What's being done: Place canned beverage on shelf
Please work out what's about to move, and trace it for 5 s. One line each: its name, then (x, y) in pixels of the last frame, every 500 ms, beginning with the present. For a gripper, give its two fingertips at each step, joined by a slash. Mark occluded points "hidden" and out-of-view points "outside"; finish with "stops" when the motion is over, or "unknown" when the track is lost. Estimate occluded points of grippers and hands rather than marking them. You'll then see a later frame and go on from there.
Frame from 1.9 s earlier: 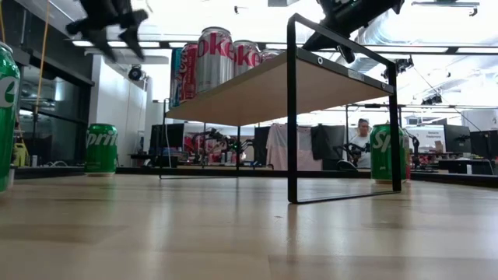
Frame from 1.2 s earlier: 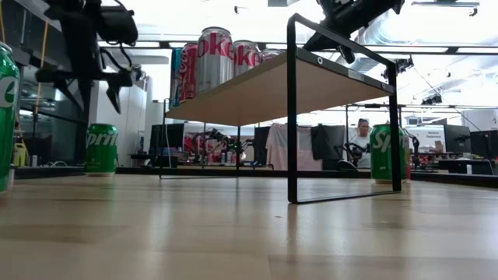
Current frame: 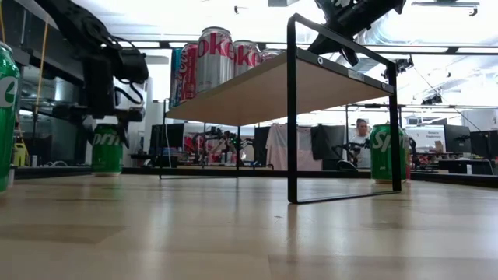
green Sprite can: (107, 149) (116, 97) (142, 11) hidden hidden hidden hidden hidden (254, 42) stops
robot's left gripper: (98, 136)/(119, 137) (108, 92)/(125, 88) outside outside outside outside outside outside (251, 40)/(262, 31) (248, 33)/(260, 19) (243, 2)/outside
robot's right gripper: (306, 55)/(306, 55) (306, 55)/(306, 55) (306, 56)/(306, 56) (308, 58)/(308, 58) (309, 60)/(309, 60) (309, 60)/(309, 60) (311, 62)/(311, 62) stops

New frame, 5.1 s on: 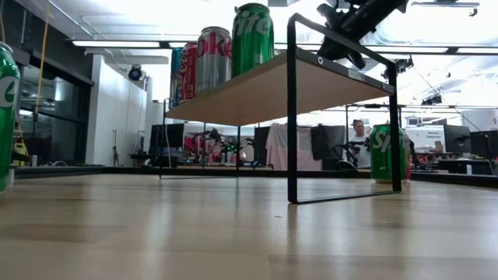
green Sprite can: (253, 43) (253, 43) (253, 43) (253, 43) (247, 45) (241, 47) stops
robot's right gripper: (313, 64)/(313, 64) (316, 67)/(316, 67) (328, 49)/(328, 49) (289, 25)/(289, 25) (268, 41)/(268, 41) (256, 44)/(256, 44) (300, 33)/(300, 33) outside outside stops

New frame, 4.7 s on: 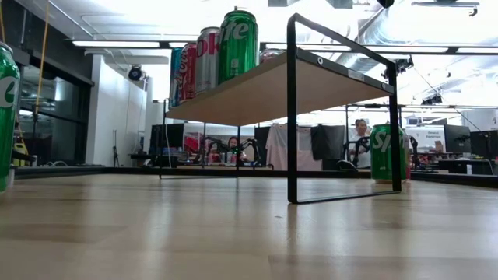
robot's right gripper: outside outside outside outside outside outside (375, 65)/(393, 70) (368, 108)/(394, 107) (377, 132)/(404, 129) (362, 144)/(391, 144) (359, 142)/(385, 143)

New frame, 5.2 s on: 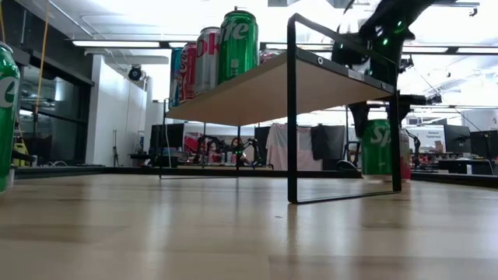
green Sprite can: (378, 149) (331, 67) (293, 5) (297, 24) (297, 35) (296, 40) (294, 45) (294, 46) (294, 46) (291, 47) (288, 50)
robot's right gripper: (359, 137)/(383, 139) (335, 28)/(349, 46) outside (289, 21)/(299, 35) (282, 23)/(294, 37) (280, 31)/(293, 44) (276, 27)/(292, 43) outside/(292, 11) (305, 8)/(284, 21) (304, 36)/(285, 46) (291, 35)/(291, 47)

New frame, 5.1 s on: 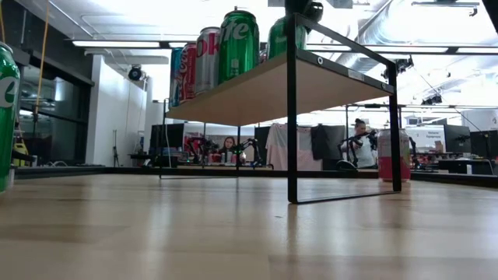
robot's right gripper: (287, 37)/(294, 49) (284, 39)/(301, 51) (285, 38)/(298, 51) (282, 37)/(297, 51) (277, 35)/(293, 50) (275, 33)/(293, 50) (282, 29)/(289, 49) (293, 35)/(279, 46) (295, 36)/(273, 44) (288, 34)/(265, 40) (289, 36)/(270, 42)

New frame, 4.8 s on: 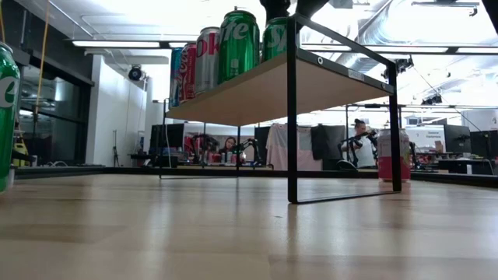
robot's right gripper: (292, 35)/(269, 42) (282, 39)/(274, 45) (273, 40)/(281, 48) (273, 39)/(280, 48) (274, 39)/(280, 48) (270, 35)/(278, 47) (276, 25)/(276, 35) outside/(304, 9) (353, 26)/(352, 39) (297, 49)/(298, 51) (290, 50)/(290, 50)

